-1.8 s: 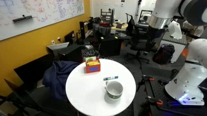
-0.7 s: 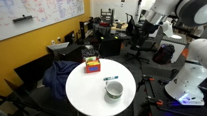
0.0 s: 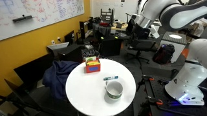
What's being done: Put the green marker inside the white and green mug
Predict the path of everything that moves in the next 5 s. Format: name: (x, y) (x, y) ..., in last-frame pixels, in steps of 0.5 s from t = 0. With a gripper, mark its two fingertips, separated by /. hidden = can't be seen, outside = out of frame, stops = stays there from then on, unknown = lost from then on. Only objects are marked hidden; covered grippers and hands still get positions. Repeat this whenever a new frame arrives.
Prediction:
gripper: (128, 42)/(129, 49) (122, 47)/(124, 55) (116, 54)/(117, 61) (114, 58)/(115, 65) (112, 59)/(113, 66) (112, 59)/(114, 67) (111, 63)/(112, 71) (106, 66)/(108, 73) (107, 70)/(108, 76) (109, 71)/(110, 78) (109, 73)/(111, 79)

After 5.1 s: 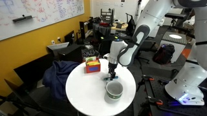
green marker: (111, 78) (111, 78) (111, 77) (110, 72) (110, 66) (109, 62) (108, 60) (105, 59) (100, 57) (97, 58) (96, 59)
gripper: (109, 73)/(111, 79) (110, 76)/(111, 79) (111, 77)/(111, 78) (111, 73)/(111, 74) (111, 66)/(111, 68) (109, 61)/(109, 63) (108, 59)/(107, 61) (105, 58)/(104, 60) (100, 56)/(99, 58) (97, 58)/(96, 60) (97, 58)/(96, 60)

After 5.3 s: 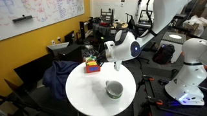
green marker: (96, 60) (96, 64) (98, 69) (102, 73) (105, 76) (107, 79) (109, 81) (111, 83) (112, 86) (113, 88) (113, 88)
gripper: (97, 59)/(96, 61) (97, 64)/(96, 66) (98, 68)/(97, 70) (101, 72)/(100, 75) (104, 76)/(103, 78) (107, 80)/(106, 82) (109, 83)/(109, 85) (111, 82)/(110, 84) (112, 80)/(110, 87) (115, 78)/(112, 88) (119, 75)/(116, 85)

